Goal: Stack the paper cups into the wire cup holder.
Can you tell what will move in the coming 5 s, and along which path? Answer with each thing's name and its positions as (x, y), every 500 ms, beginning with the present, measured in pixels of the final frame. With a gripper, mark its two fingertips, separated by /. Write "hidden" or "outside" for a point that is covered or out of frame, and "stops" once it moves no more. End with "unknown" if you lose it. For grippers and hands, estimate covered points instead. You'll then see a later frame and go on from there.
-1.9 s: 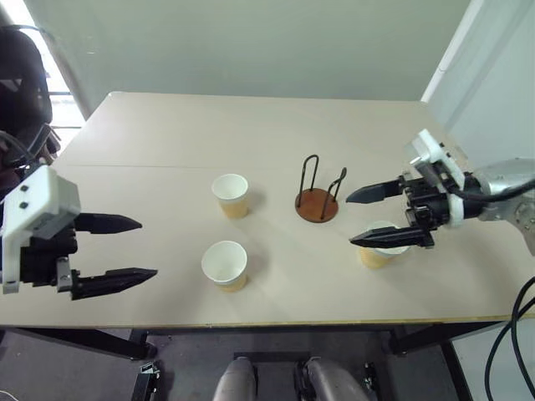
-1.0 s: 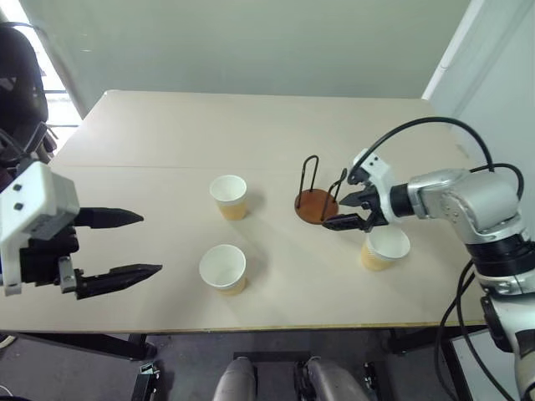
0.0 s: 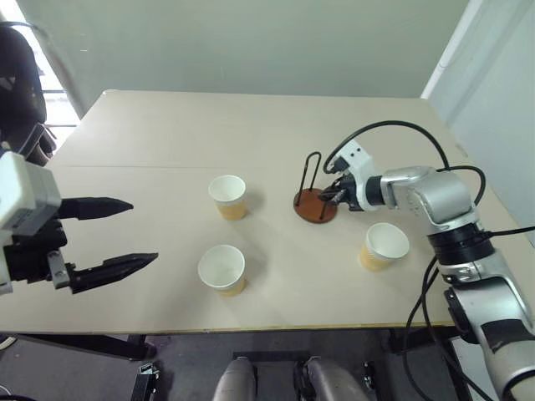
wire cup holder with wooden base: (318, 192) (307, 238) (299, 264) (299, 262) (299, 262) (299, 264) (302, 263) (302, 263) (300, 262) stops
yellow and white paper cup: (385, 246) hidden hidden (385, 246) (385, 246) (385, 246) (387, 247) (386, 243) (384, 236) (348, 185) (321, 212)
left gripper: (134, 206)/(159, 255) (142, 204)/(162, 253) (147, 201)/(164, 251) (151, 201)/(167, 250) (160, 200)/(173, 248) (189, 206)/(193, 259) (192, 217)/(195, 271) (179, 211)/(184, 267) (160, 201)/(168, 260) (157, 217)/(165, 275) (161, 226)/(170, 285)
right gripper: (322, 192)/(318, 196) (317, 239)/(315, 244) (313, 264)/(313, 272) (318, 252)/(323, 274) (339, 225)/(347, 264) (380, 235)/(392, 280) (380, 244)/(392, 287) (382, 245)/(387, 274) (390, 239)/(386, 254) (370, 185)/(357, 207) (342, 213)/(334, 233)

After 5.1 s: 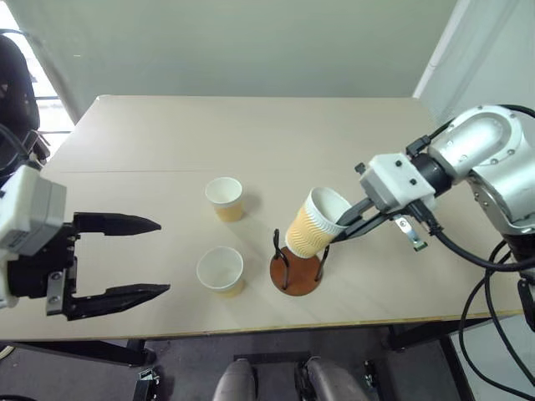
wire cup holder with wooden base: (297, 262) (297, 262) (301, 263) (298, 264) (299, 265) (303, 266) (308, 267) (314, 268) (319, 269) stops
yellow and white paper cup: (317, 222) (305, 246) (306, 256) (304, 256) (305, 257) (309, 258) (315, 259) (321, 261) (326, 261) stops
yellow and white paper cup: (221, 272) (221, 272) (224, 272) (222, 274) (219, 275) (236, 248) (269, 202) (303, 185) (314, 204) (327, 238) (331, 255)
yellow and white paper cup: (225, 200) (225, 200) (229, 198) (225, 199) (225, 200) (229, 200) (235, 200) (241, 201) (245, 201) stops
left gripper: (161, 227)/(171, 287) (161, 228)/(171, 289) (177, 244)/(176, 307) (208, 270)/(194, 326) (216, 277)/(203, 313) (228, 249)/(227, 277) (253, 200)/(262, 231) (282, 179)/(294, 214) (298, 199)/(303, 230) (317, 226)/(303, 247) (318, 215)/(281, 247)
right gripper: (336, 223)/(329, 242) (319, 224)/(331, 251) (335, 190)/(356, 235) (366, 173)/(385, 232) (383, 173)/(398, 238) (395, 173)/(407, 239) (409, 167)/(416, 235) (424, 165)/(424, 235) (431, 170)/(426, 242) stops

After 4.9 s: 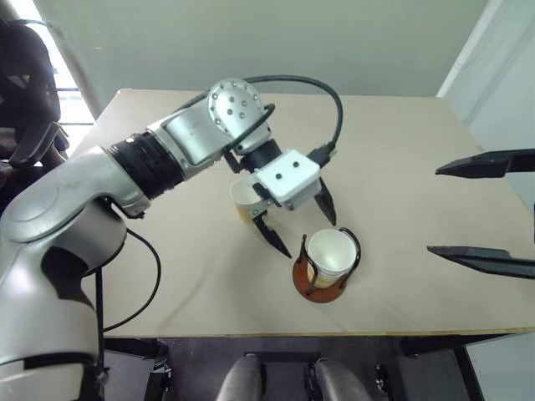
wire cup holder with wooden base: (323, 269) (324, 267) (329, 267) stops
yellow and white paper cup: (329, 261) (331, 260) (334, 260) (334, 260) (338, 261) (339, 260) (342, 261) (342, 261) (341, 262) stops
yellow and white paper cup: (330, 256) (332, 254) (336, 254) (336, 254) (339, 256) stops
yellow and white paper cup: (248, 200) (250, 200) (253, 200) (252, 198) (308, 101) (337, 211) (347, 216) (343, 224) (346, 237) (342, 248) (342, 250)
left gripper: (335, 225)/(292, 257) (249, 175)/(239, 208) (256, 200)/(247, 228) (249, 198)/(253, 211) (289, 99)/(308, 132) (324, 206)/(327, 234) (337, 211)/(339, 236) (333, 220)/(333, 243) (341, 232)/(324, 255) (342, 169)/(319, 209) (212, 181)/(209, 219)
right gripper: (435, 172)/(426, 247) (435, 170)/(429, 243) (431, 170)/(426, 243) (432, 170)/(426, 242) (438, 163)/(431, 236) (463, 170)/(456, 247) (469, 176)/(457, 256) (469, 174)/(456, 253) (469, 173)/(456, 252) (456, 172)/(444, 241) (452, 178)/(447, 231)

